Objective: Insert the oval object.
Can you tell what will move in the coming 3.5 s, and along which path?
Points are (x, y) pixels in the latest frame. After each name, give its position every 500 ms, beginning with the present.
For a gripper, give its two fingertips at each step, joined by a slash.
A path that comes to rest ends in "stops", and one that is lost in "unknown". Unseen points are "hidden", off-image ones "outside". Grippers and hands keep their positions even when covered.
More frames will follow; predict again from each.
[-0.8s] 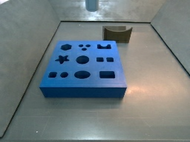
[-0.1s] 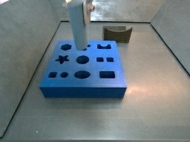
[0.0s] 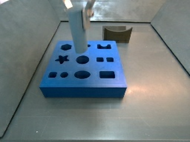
light blue oval peg: (78, 30) (77, 43) (76, 52) (77, 56) (78, 59) (79, 63) (79, 66) (80, 69)
gripper: (87, 26)/(73, 24) (84, 44)/(75, 39) (80, 52)/(76, 44) (79, 58)/(79, 49) (78, 64)/(81, 54) (79, 64)/(82, 55) (81, 63)/(84, 54) (84, 70)/(87, 61)

